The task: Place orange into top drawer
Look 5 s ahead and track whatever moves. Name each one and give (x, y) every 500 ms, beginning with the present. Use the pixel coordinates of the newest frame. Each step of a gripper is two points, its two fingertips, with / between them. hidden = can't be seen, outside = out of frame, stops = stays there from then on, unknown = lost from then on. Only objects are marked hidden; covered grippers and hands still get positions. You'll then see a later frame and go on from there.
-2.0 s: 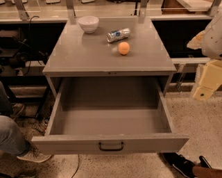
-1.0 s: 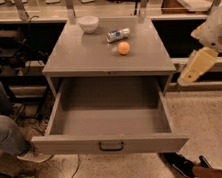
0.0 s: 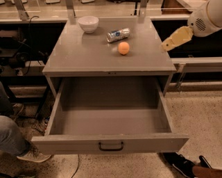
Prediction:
orange: (124, 48) (124, 48) (124, 48) (124, 48) (124, 48) (124, 48) (124, 48) (124, 48) (124, 48) (124, 48) (127, 45)
robot gripper with yellow fingers: (162, 49)/(181, 31) (160, 49)/(179, 31) (145, 50)/(164, 32) (127, 50)/(147, 31) (113, 51)/(134, 31) (109, 50)/(126, 32) (111, 51)/(126, 33) (111, 52)/(126, 35) (114, 51)/(125, 38) (116, 50)/(124, 42) (121, 47)/(127, 40)

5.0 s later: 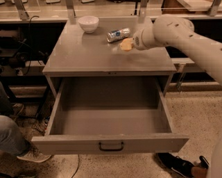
orange: (127, 45) (136, 44) (144, 47) (142, 47) (138, 56) (130, 77) (120, 98) (119, 100) (116, 104) (111, 106) (106, 108)
robot gripper with yellow fingers: (121, 47)/(127, 40) (129, 47)/(136, 40) (138, 51)/(144, 43) (136, 52)/(142, 43) (133, 61)/(138, 52) (125, 83)/(130, 72) (116, 105)/(121, 92) (115, 106)/(120, 94) (112, 110)/(117, 98) (107, 112)/(112, 101) (102, 113)/(107, 103)

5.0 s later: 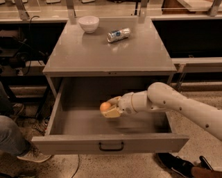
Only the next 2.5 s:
orange: (106, 108) (102, 109) (98, 110) stops
robot gripper with yellow fingers: (102, 113)/(107, 103) (98, 114)/(103, 104) (94, 115)/(100, 105) (95, 118)/(103, 102) (95, 121)/(105, 99) (95, 122)/(107, 97)

